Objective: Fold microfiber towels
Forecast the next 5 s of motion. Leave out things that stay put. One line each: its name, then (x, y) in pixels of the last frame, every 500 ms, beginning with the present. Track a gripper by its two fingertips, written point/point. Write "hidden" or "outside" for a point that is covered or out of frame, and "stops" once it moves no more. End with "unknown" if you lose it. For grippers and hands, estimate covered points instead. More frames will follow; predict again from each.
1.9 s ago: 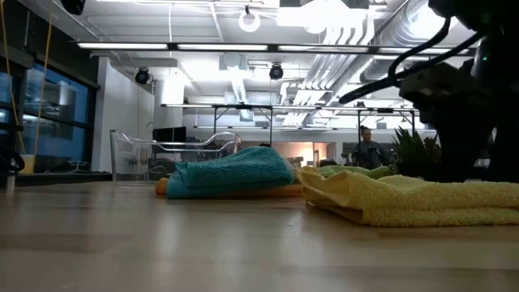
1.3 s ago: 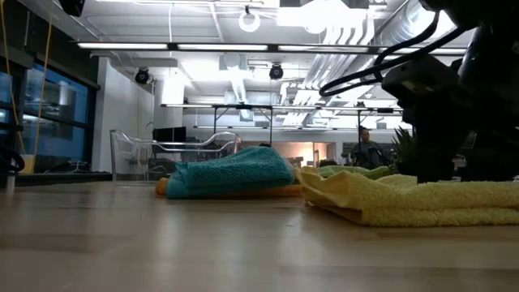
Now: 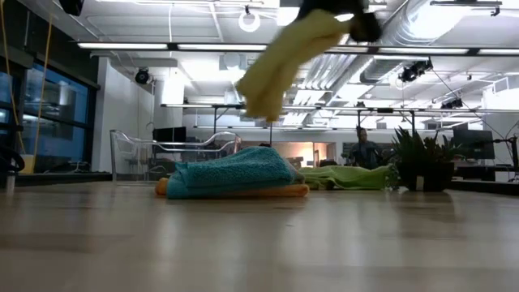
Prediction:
yellow microfiber towel: (288, 58) (189, 104) (237, 155) (237, 160) stops
green microfiber towel: (346, 178) (346, 178) (346, 178) (346, 178) (346, 178) (345, 178) (357, 179) (417, 184) (427, 188) (391, 192) (398, 196)
robot's right gripper: (297, 29)/(297, 29) (213, 69)/(213, 69) (265, 144)/(265, 144) (277, 136)/(295, 144) (321, 118)/(340, 121) (312, 157)/(328, 159) (332, 185)/(334, 185) (415, 195)/(415, 195) (511, 204)/(511, 204) (364, 130)/(365, 131) outside

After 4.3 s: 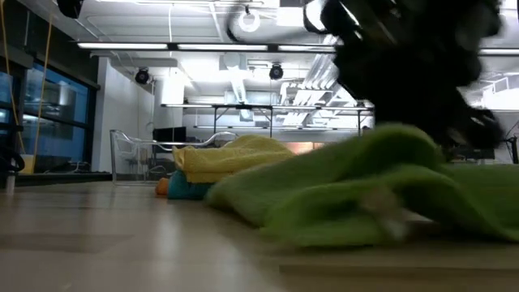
green microfiber towel: (388, 191) (395, 194) (403, 198) (409, 199) (414, 195) (396, 152) (365, 148) (366, 149) (369, 149) (366, 144) (337, 109)
robot's left gripper: outside outside outside outside outside outside (259, 6)/outside (303, 44)/(324, 24) (326, 94)/(350, 63) (335, 90)/(347, 75) outside
robot's right gripper: (377, 180)/(377, 180) (476, 109)/(490, 119) outside outside outside (365, 12)/(365, 12) (320, 13)/(320, 13) (318, 19)/(318, 19) (318, 20)/(318, 20) (318, 21)/(318, 21) outside

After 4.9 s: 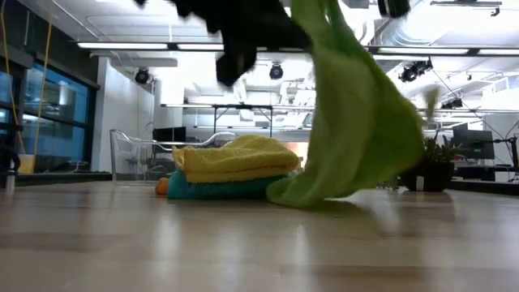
green microfiber towel: (354, 114) (270, 91) (187, 68) (121, 87) (65, 134) (57, 138) stops
robot's left gripper: (313, 32)/(313, 32) outside outside outside outside outside (22, 16)/(22, 16) (42, 19)/(42, 19) stops
robot's right gripper: outside outside outside outside outside (207, 44)/(219, 69) (136, 133)/(159, 142) (110, 109)/(139, 111) (158, 129)/(180, 125) (134, 132)/(159, 133) (146, 147)/(163, 147)

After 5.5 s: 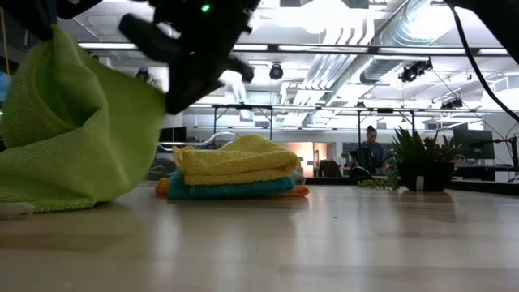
green microfiber towel: (69, 133) (136, 109) (177, 97) (203, 96) (250, 124) (263, 134) (262, 135) (261, 134) (260, 132) (255, 115) (210, 59)
robot's left gripper: (46, 16)/(46, 16) outside outside outside (142, 33)/(124, 10) (233, 54)/(228, 36) (241, 103)/(230, 104) (235, 129)/(228, 132) (235, 127)/(233, 128) (215, 69)/(215, 69) outside
robot's right gripper: (172, 112)/(172, 112) (223, 33)/(223, 33) (302, 26)/(302, 26) (322, 5)/(322, 5) (328, 8)/(328, 8) (324, 24)/(324, 24) (317, 21)/(317, 21) (314, 20)/(314, 20) (309, 18)/(309, 18) (317, 7)/(317, 7) outside

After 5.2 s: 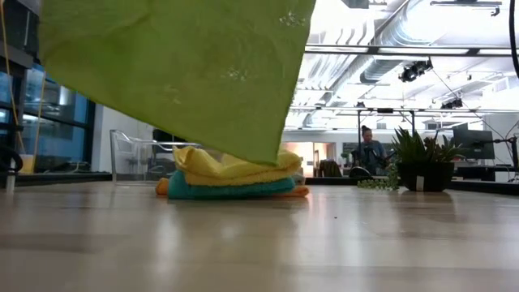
green microfiber towel: (185, 42) (174, 57) (182, 65) (199, 69) (191, 79) (198, 90) (231, 101) (235, 109) (238, 122) (239, 138) (242, 160)
robot's right gripper: outside outside outside outside outside outside outside outside outside outside (457, 33)/(457, 33)

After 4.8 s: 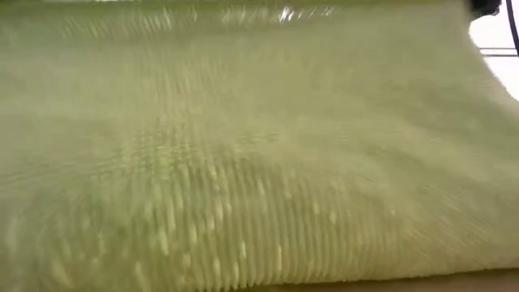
green microfiber towel: (239, 150) (247, 174) (243, 201) (243, 212) (244, 211) (245, 213) stops
robot's left gripper: outside outside outside (5, 132)/(5, 132) (29, 166)/(29, 166) (54, 162)/(32, 164) (83, 109)/(33, 110) (57, 17)/outside outside outside outside
robot's right gripper: (496, 8)/(496, 8) (424, 52)/(424, 52) (439, 139)/(439, 139) (406, 157)/(406, 157) (401, 157)/(401, 157) (401, 157)/(401, 157) (399, 157)/(399, 157) (397, 157)/(397, 157) (389, 157)/(390, 157) (401, 149)/(416, 137) (447, 106)/(450, 105)

